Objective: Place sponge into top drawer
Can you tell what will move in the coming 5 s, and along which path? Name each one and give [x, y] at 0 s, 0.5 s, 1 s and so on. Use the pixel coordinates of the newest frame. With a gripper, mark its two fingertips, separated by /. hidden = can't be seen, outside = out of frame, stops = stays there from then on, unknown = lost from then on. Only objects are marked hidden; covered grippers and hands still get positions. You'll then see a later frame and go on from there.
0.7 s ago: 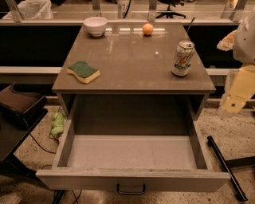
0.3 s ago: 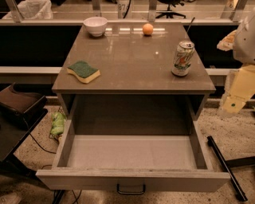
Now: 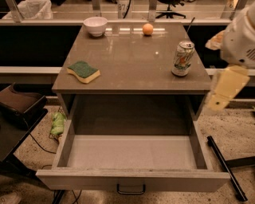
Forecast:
robot gripper: [208, 112]/[206, 45] [171, 108]/[177, 49] [148, 99]/[161, 46] [133, 89]/[153, 38] [118, 79]/[145, 31] [101, 67]/[131, 30] [88, 66]/[118, 35] [82, 72]/[110, 42] [77, 75]/[105, 43] [74, 76]/[102, 44] [71, 78]/[100, 46]

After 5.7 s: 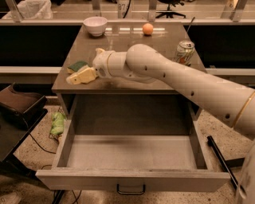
green and yellow sponge: [83, 72] [83, 72] [82, 70] [81, 69] [80, 69] [83, 63] [92, 81] [105, 111] [113, 133] [113, 138] [113, 139]
robot gripper: [68, 80]/[97, 49] [71, 80]/[98, 54] [74, 78]/[93, 59] [76, 75]/[89, 62] [75, 75]/[86, 63] [79, 70]/[90, 57] [90, 89]/[99, 75] [104, 120]/[111, 104] [112, 141]/[118, 125] [112, 146]/[118, 130] [112, 147]/[118, 132]

